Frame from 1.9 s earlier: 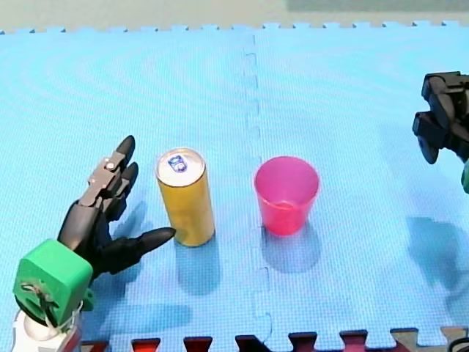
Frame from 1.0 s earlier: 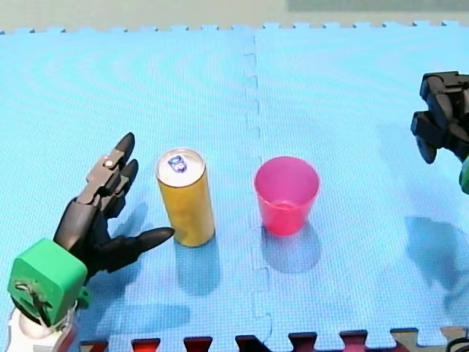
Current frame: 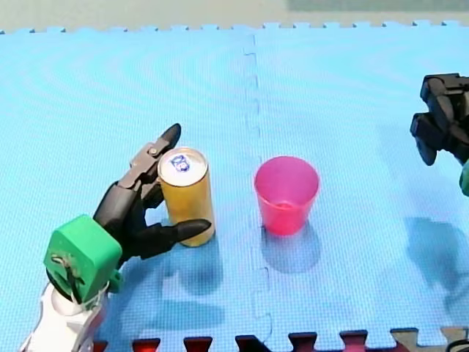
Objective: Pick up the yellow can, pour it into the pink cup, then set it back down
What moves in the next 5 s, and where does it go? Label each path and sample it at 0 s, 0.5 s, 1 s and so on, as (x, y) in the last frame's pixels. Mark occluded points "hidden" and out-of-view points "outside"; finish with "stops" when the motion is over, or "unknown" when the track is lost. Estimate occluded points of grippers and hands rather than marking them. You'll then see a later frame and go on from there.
yellow can: (188, 198) (192, 198) (193, 198) (191, 198) (185, 193) (177, 157) (177, 127) (176, 102) (181, 83) (200, 72) (221, 78)
robot's left hand: (198, 182) (209, 187) (211, 197) (207, 194) (203, 193) (193, 148) (194, 122) (190, 96) (194, 77) (214, 72) (241, 80)
robot's right hand: (431, 134) (431, 136) (431, 139) (431, 139) (429, 137) (427, 136) (424, 138) (422, 140) (421, 141) (418, 141) (417, 139)

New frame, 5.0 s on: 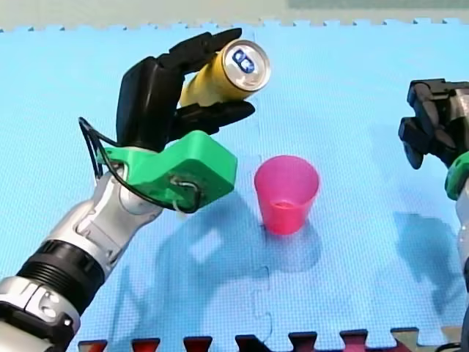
yellow can: (222, 78) (234, 99) (233, 106) (230, 107) (226, 105) (224, 104) (225, 107) (222, 106) (224, 107) (220, 100) (194, 83)
robot's left hand: (242, 82) (248, 97) (241, 103) (239, 108) (240, 110) (239, 113) (240, 117) (237, 118) (238, 119) (234, 104) (204, 81)

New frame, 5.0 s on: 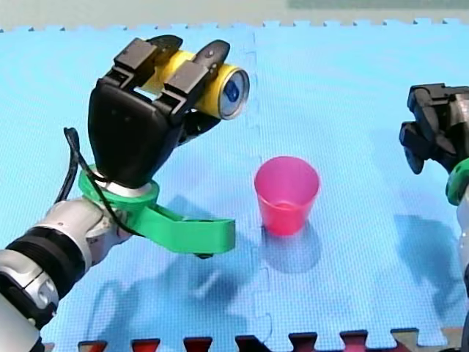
yellow can: (195, 82) (177, 88) (167, 100) (161, 119) (158, 134) (158, 143) (160, 157) (171, 181) (170, 189) (168, 189) (166, 190)
robot's left hand: (205, 82) (187, 83) (179, 92) (174, 114) (173, 128) (173, 132) (175, 143) (188, 172) (190, 183) (187, 184) (184, 184)
robot's right hand: (417, 144) (418, 144) (419, 143) (418, 143) (418, 141) (418, 141) (419, 141) (421, 142) (425, 145) (427, 145) (429, 145)

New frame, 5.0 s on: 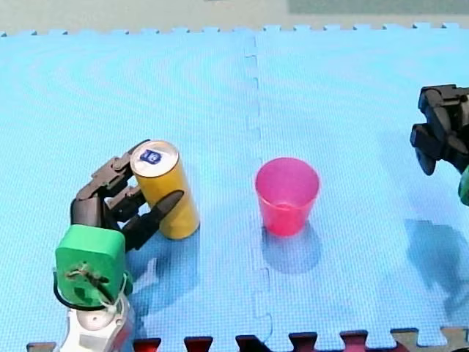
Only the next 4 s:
robot's left hand: (184, 184) (184, 181) (161, 184) (161, 184) (158, 180) (152, 180) (140, 187) (126, 186) (128, 184)

